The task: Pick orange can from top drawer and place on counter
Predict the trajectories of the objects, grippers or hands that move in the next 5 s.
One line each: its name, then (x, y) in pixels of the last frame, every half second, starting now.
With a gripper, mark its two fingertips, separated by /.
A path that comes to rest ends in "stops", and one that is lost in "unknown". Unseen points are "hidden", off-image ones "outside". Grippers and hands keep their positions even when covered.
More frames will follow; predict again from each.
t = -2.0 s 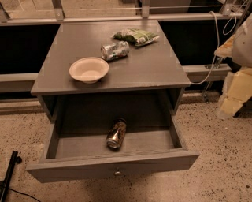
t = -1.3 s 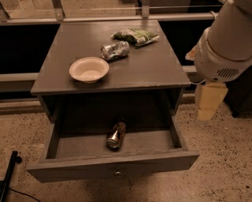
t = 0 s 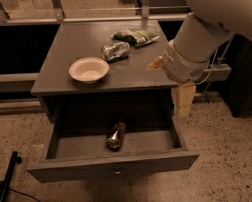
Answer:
robot gripper: (147, 68)/(181, 120) (132, 75)/(171, 120) (123, 79)/(166, 120) (119, 83)/(163, 119) (113, 91)/(161, 119) (106, 100)/(156, 120) (101, 111)/(150, 120) (99, 119)/(148, 121) (101, 122)/(148, 123) (104, 124)/(147, 129) (102, 124)/(143, 131)

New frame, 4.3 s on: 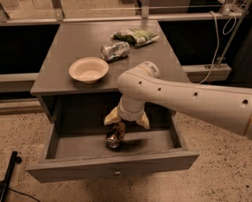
orange can: (116, 133) (116, 134) (111, 134) (103, 134) (96, 135) (99, 135) (99, 135) (100, 134) (98, 135) (98, 137) (100, 138)
robot gripper: (105, 124)/(148, 128) (103, 124)/(144, 131) (99, 126)/(128, 131) (94, 128)/(112, 132) (91, 130)/(104, 133) (87, 128)/(110, 132) (76, 123)/(120, 131) (77, 125)/(120, 132) (80, 129)/(122, 134) (81, 134)/(123, 136) (85, 137)/(121, 138)

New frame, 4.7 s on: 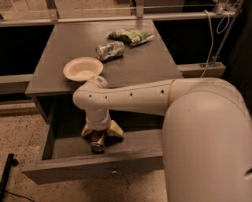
orange can: (98, 138) (100, 138) (102, 139) (104, 139) (105, 129) (118, 113) (125, 104) (129, 101) (130, 100) (132, 98) (130, 97)
robot gripper: (82, 136)/(123, 137) (87, 137)/(120, 138) (91, 137)/(117, 140) (94, 137)/(115, 140) (96, 129)/(114, 131) (106, 113)/(127, 114) (112, 104)/(135, 104) (115, 100)/(139, 99) (116, 99)/(140, 98) (118, 98)/(142, 97) (117, 97)/(141, 96)

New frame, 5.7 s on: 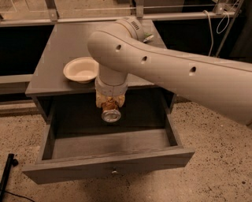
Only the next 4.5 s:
orange can: (110, 107) (113, 105) (120, 97) (130, 85) (139, 73) (146, 68) (149, 66) stops
robot gripper: (98, 107)/(121, 106) (100, 104)/(124, 103) (107, 95)/(131, 95) (117, 84)/(140, 84) (128, 73)/(149, 73) (135, 67)/(156, 69) (139, 65)/(159, 68) (138, 65)/(159, 68) (137, 65)/(160, 69) (128, 59)/(168, 68)

